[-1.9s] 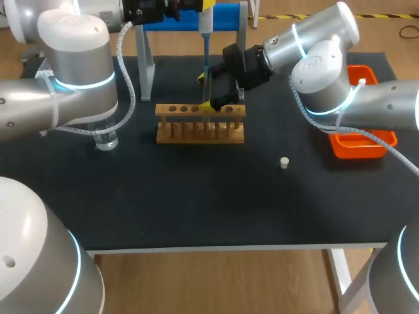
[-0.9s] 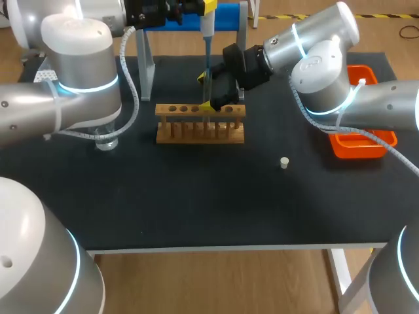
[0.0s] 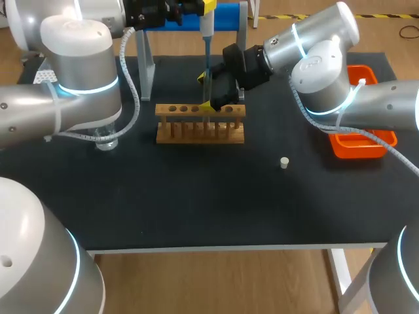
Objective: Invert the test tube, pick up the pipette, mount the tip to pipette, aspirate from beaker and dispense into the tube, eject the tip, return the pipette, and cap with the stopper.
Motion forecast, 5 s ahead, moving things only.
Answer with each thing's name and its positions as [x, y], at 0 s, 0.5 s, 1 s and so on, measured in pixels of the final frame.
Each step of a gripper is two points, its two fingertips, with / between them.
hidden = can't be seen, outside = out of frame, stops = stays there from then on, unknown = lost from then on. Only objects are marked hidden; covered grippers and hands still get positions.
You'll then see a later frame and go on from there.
white and blue pipette with blue tip: [207, 22] [208, 24] [209, 27] [209, 29] [209, 31] [209, 33] stops
robot's left gripper: outside/[216, 0] outside/[217, 2] [214, 1]/[219, 7] [215, 4]/[219, 10] [215, 5]/[219, 11] [215, 8]/[219, 14] stops
robot's right gripper: [199, 108]/[197, 84] [199, 108]/[197, 84] [199, 108]/[197, 84] [199, 108]/[197, 84] [199, 108]/[197, 84] [199, 108]/[197, 84] [199, 108]/[197, 84] [199, 108]/[197, 84] [200, 107]/[199, 84] [218, 104]/[219, 81] [235, 103]/[236, 80]

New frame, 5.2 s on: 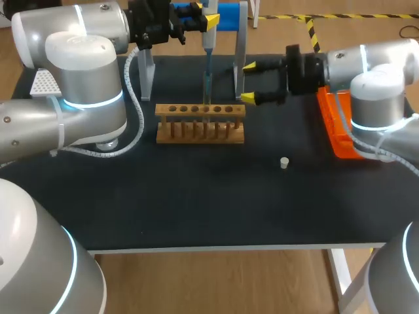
robot's right gripper: [239, 96]/[240, 73] [253, 66]/[255, 42] [253, 32]/[255, 5] outside outside outside outside outside outside outside outside

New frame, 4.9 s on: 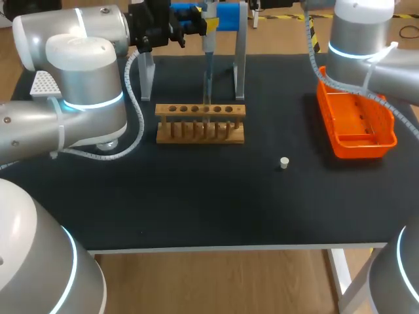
robot's right gripper: outside outside outside [237, 8]/outside [260, 69]/[258, 41] [244, 92]/[241, 66] [225, 93]/[221, 69] [211, 99]/[209, 78] [201, 104]/[201, 82] [198, 106]/[198, 83] [196, 107]/[198, 84]

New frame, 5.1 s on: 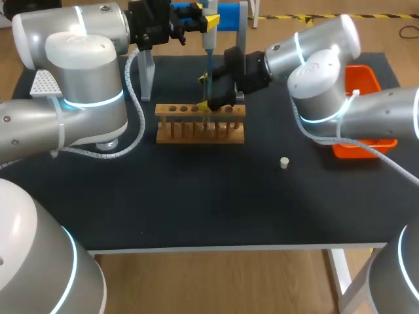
white and blue pipette with blue tip: [209, 35] [209, 35] [209, 34] [209, 32] [210, 30] [211, 27] [210, 21] [211, 13] [211, 4] [201, 0] [185, 15]
robot's left gripper: [215, 10]/[219, 16] [215, 10]/[219, 16] [214, 8]/[218, 14] [215, 7]/[219, 13] [216, 4]/[221, 10] [218, 2]/[222, 8] outside/[221, 1] outside outside outside outside

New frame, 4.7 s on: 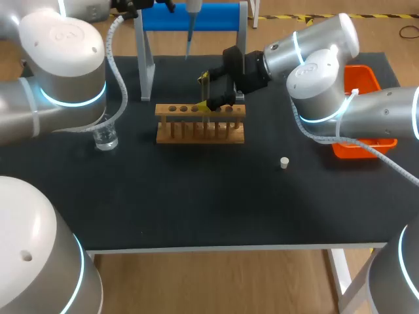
white and blue pipette with blue tip: [194, 0] [179, 25] [167, 56] [185, 87] [199, 92] [203, 93] stops
robot's left gripper: outside outside [172, 28]/[177, 35] [188, 61]/[192, 68] [204, 69]/[207, 77] [209, 70]/[212, 78] stops
robot's right gripper: [195, 107]/[197, 84] [195, 107]/[197, 84] [195, 107]/[197, 84] [195, 107]/[197, 84] [195, 107]/[197, 84] [195, 107]/[197, 84] [195, 107]/[197, 84] [209, 107]/[210, 83] [227, 113]/[225, 89] [237, 116]/[233, 90] [237, 114]/[234, 90]

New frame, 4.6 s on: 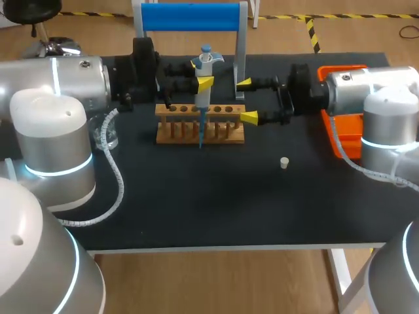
white and blue pipette with blue tip: [204, 92] [204, 92] [204, 92] [204, 92] [204, 92] [204, 92] [203, 92] [225, 89] [261, 84] [302, 75] [353, 57]
robot's left gripper: [210, 70]/[213, 77] [210, 70]/[213, 77] [210, 70]/[213, 77] [210, 70]/[213, 77] [210, 70]/[213, 77] [210, 70]/[213, 77] [210, 70]/[213, 77] [207, 63]/[216, 84] [206, 60]/[217, 88] stops
robot's right gripper: [238, 115]/[234, 90] [235, 114]/[232, 89] [221, 110]/[218, 82] [211, 103]/[208, 79] [198, 101]/[195, 82] [193, 99]/[190, 87] [191, 98]/[189, 90] [195, 98]/[193, 91] [230, 97]/[227, 89] [291, 82]/[288, 75] [344, 62]/[341, 54]

